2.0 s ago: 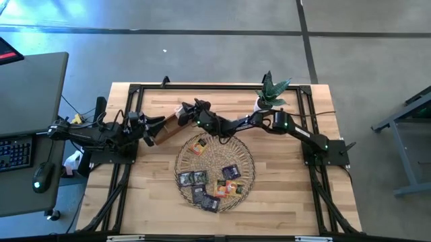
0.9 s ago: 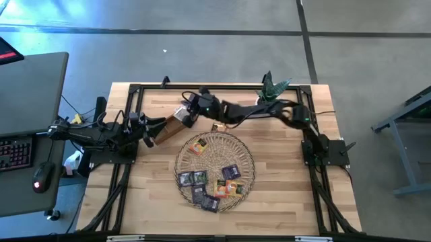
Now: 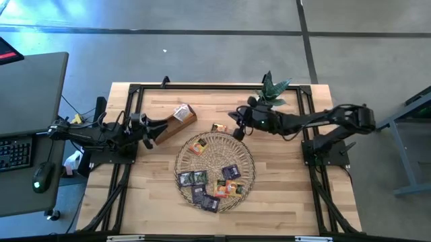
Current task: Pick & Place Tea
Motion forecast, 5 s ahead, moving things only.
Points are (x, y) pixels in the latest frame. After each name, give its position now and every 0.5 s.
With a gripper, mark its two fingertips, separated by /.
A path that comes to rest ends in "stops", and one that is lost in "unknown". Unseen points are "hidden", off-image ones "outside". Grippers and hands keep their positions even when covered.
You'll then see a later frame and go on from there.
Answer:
yellow and orange tea bag: (219, 128) (219, 128) (219, 128) hidden hidden (211, 117) (196, 119) (183, 119) (172, 120) (167, 116) (167, 117)
robot's left gripper: (167, 121)/(168, 125) (166, 119)/(167, 123) (166, 119)/(167, 123) (166, 119)/(167, 123) (166, 119)/(167, 123) (166, 119)/(167, 123) (166, 119)/(167, 123) (164, 118)/(164, 122) (157, 113)/(157, 118) (157, 116)/(156, 121) (157, 116)/(156, 121)
robot's right gripper: (228, 115)/(228, 114) (215, 121)/(216, 115) (214, 124)/(215, 118) (214, 126)/(215, 121) (215, 124)/(215, 124) (216, 112)/(216, 112) (200, 113)/(201, 113) (189, 115)/(189, 115) (178, 109)/(178, 109) (170, 111)/(170, 111) (170, 112)/(170, 112)

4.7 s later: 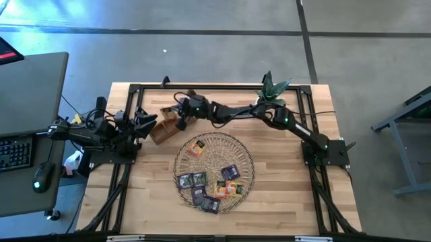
yellow and orange tea bag: (167, 113) (167, 120) (169, 121) (170, 122) (171, 123) (171, 123) (171, 123) hidden hidden hidden hidden
robot's left gripper: (157, 116)/(156, 121) (157, 116)/(156, 121) (158, 117)/(157, 122) (158, 118)/(157, 123) (159, 118)/(158, 124) (160, 119)/(159, 125) (176, 129)/(177, 134) (193, 132)/(195, 138) (196, 138)/(198, 142) (197, 137)/(200, 142) (198, 138)/(198, 139)
robot's right gripper: (171, 108)/(171, 108) (170, 113)/(170, 112) (168, 115)/(168, 111) (183, 113)/(183, 109) (217, 144)/(216, 141) (219, 150)/(218, 146) (209, 156)/(208, 150) (211, 156)/(210, 150) (214, 157)/(214, 151) stops

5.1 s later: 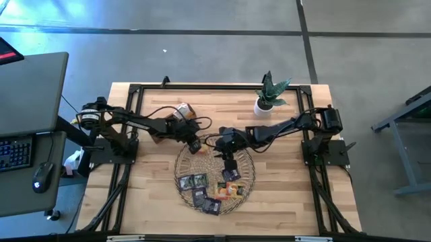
robot's left gripper: (199, 138)/(199, 138) (199, 141)/(200, 141) (199, 139)/(201, 143) (199, 141)/(202, 145) (197, 139)/(200, 143) (200, 142)/(204, 146) (198, 140)/(202, 144) (202, 145)/(205, 149) (202, 148)/(203, 149) (198, 143)/(198, 143) (174, 121)/(174, 121)

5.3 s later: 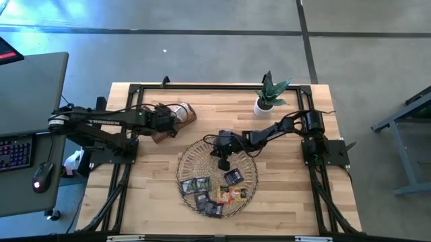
robot's left gripper: (166, 118)/(166, 118) (167, 119)/(167, 119) (165, 117)/(165, 117) (165, 117)/(167, 118) (166, 116)/(170, 119) (178, 123)/(182, 126) (213, 173)/(215, 178) (222, 186)/(224, 189) (224, 190)/(225, 193) (224, 186)/(224, 186) (187, 137)/(187, 137)
robot's right gripper: (212, 154)/(212, 154) (212, 154)/(212, 154) (212, 154)/(212, 154) (212, 154)/(212, 154) (209, 157)/(209, 156) (218, 175)/(216, 170) (232, 201)/(230, 196) (230, 200)/(230, 200) (230, 196)/(230, 196) (229, 195)/(229, 193) (236, 170)/(236, 168)

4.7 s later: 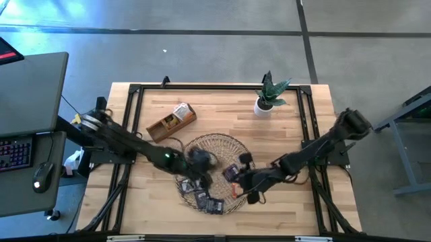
robot's left gripper: (215, 166)/(215, 166) (175, 129)/(175, 129) (171, 120)/(171, 120) (168, 119)/(169, 120) (166, 117)/(170, 119) (167, 112)/(171, 114) (196, 138)/(198, 142) (201, 153)/(203, 157) stops
robot's right gripper: (231, 181)/(231, 178) (236, 167)/(236, 166) (231, 154)/(231, 153) (230, 153)/(230, 152) (231, 155)/(231, 155) (231, 158)/(231, 157) (239, 179)/(238, 173) (245, 181)/(246, 176) (244, 183)/(245, 177) (246, 185)/(247, 179) (245, 185)/(245, 184)

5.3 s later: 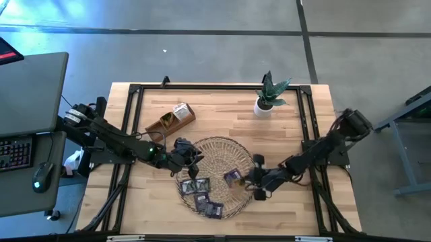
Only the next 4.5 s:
yellow and orange tea bag: (237, 185) (235, 172) (233, 159) (231, 146) hidden hidden hidden hidden hidden hidden
robot's left gripper: (202, 153)/(205, 156) (220, 151)/(221, 155) (227, 147)/(228, 153) (227, 150)/(227, 154) (227, 150)/(227, 151) (213, 134)/(213, 134) (192, 131)/(192, 131) (199, 138)/(199, 138) stops
robot's right gripper: (243, 179)/(243, 179) (233, 159)/(233, 159) (231, 154)/(231, 154) (229, 151)/(229, 151) (229, 151)/(229, 149) (230, 144)/(230, 139) (224, 143)/(224, 136) (198, 142)/(198, 136) (196, 143)/(195, 139) (198, 144)/(197, 140)

